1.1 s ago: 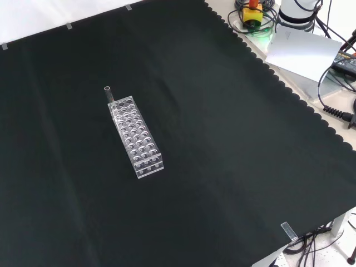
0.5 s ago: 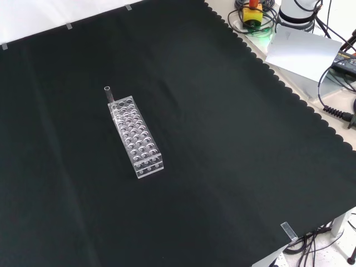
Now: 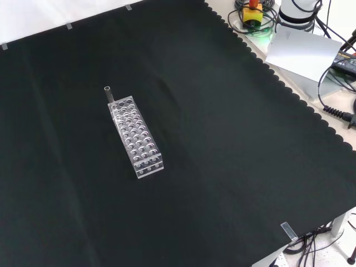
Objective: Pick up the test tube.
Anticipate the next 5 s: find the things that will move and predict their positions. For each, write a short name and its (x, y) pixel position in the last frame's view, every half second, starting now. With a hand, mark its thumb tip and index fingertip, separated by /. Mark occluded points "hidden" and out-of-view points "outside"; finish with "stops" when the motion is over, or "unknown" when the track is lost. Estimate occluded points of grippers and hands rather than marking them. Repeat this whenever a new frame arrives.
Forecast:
robot hand: outside outside (143, 18)/(99, 9) (139, 33)/(97, 28) (134, 53)/(95, 52) (130, 68)/(93, 69) (128, 80)/(92, 84) (128, 86)/(94, 90) (128, 95)/(96, 96) (126, 98)/(101, 100) (123, 101)/(103, 102)

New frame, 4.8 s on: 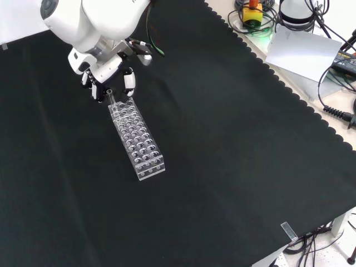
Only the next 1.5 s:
clear test tube: (114, 106) (116, 106) (109, 94) (103, 85)
robot hand: (124, 101)/(101, 102) (121, 102)/(107, 102) (115, 91)/(101, 88) (110, 82)/(96, 76)

